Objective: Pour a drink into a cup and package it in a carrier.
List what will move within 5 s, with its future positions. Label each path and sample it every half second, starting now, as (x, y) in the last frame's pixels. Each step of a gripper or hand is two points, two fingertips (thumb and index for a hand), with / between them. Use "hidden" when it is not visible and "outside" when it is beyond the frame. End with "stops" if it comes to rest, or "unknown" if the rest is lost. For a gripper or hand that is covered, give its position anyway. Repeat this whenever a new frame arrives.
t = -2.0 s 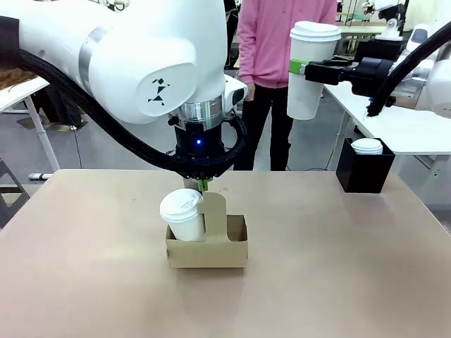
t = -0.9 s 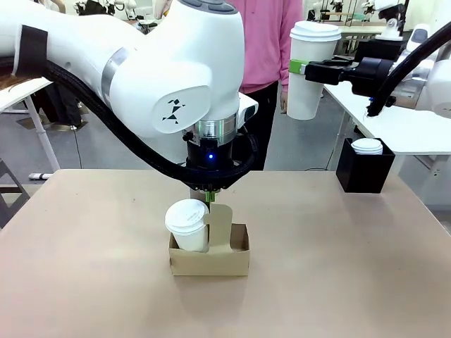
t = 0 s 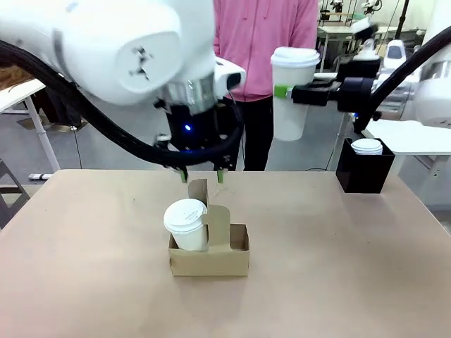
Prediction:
white lidded paper cup: (292, 93) (273, 130) (266, 146) (257, 163) (246, 180) (239, 192) (236, 204) (236, 216) (235, 225) stops
hand on the left: outside (196, 130)/(192, 134) (191, 134)/(187, 137) (197, 142)/(193, 145) (200, 150)/(195, 154) (193, 158)/(188, 163) (182, 170)/(176, 173) (185, 171)/(179, 175) (188, 170)/(182, 175) (192, 169)/(187, 174) (198, 169)/(193, 173)
hand on the right: outside outside outside (289, 141)/(292, 146) (286, 144)/(289, 149) (282, 150)/(285, 155) (275, 157)/(279, 162) (278, 160)/(284, 164) (283, 164)/(289, 167) (289, 166)/(295, 170) (293, 165)/(298, 169)
robot's left gripper: (226, 178)/(185, 177) (163, 153)/(126, 145) (119, 153)/(89, 142) (119, 155)/(90, 144) (101, 171)/(82, 155) (85, 184)/(73, 167) stops
robot's right gripper: (285, 87)/(275, 92) (258, 126)/(259, 135) (252, 140)/(255, 151) (245, 149)/(250, 161) (228, 171)/(241, 185) (221, 181)/(235, 195) (220, 194)/(233, 208) (220, 210)/(234, 224) (218, 221)/(236, 237) (222, 219)/(241, 238) (240, 203)/(258, 224)

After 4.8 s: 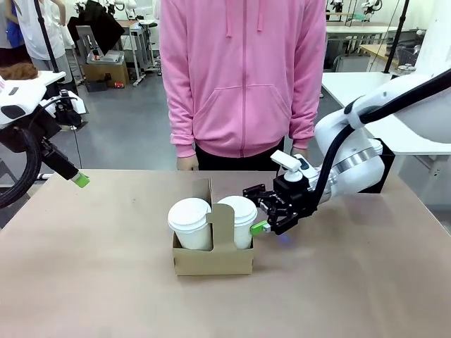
brown cardboard cup carrier: (214, 242) (214, 242) (214, 242) (214, 242) (214, 242) (214, 239) (215, 237) (223, 218) (265, 144) (337, 119) (409, 94)
white lidded paper cup: (192, 230) (192, 230) (192, 230) (192, 230) (192, 230) (193, 227) (194, 224) (205, 205) (257, 133) (327, 110) (397, 88)
white lidded paper cup: (236, 227) (236, 227) (236, 227) (236, 227) (236, 227) (238, 226) (239, 224) (246, 207) (284, 136) (353, 112) (422, 88)
hand on the left: (197, 169)/(192, 174) (199, 168)/(194, 173) (197, 168)/(192, 172) (198, 168)/(193, 173) (198, 168)/(192, 173) (206, 176)/(201, 182) (215, 183)/(210, 191) (230, 173)/(225, 182) (281, 105)/(275, 110) (353, 87)/(352, 89) (425, 69)/(429, 68)
hand on the right: (292, 164)/(297, 169) (294, 165)/(299, 170) (292, 169)/(298, 173) (292, 168)/(297, 172) (290, 168)/(296, 171) (283, 158)/(287, 163) (276, 148)/(279, 154) (273, 140)/(275, 145) (284, 135)/(286, 139) outside outside
robot's right gripper: (232, 209)/(250, 230) (266, 187)/(278, 207) (343, 163)/(338, 175) (370, 174)/(359, 182) stops

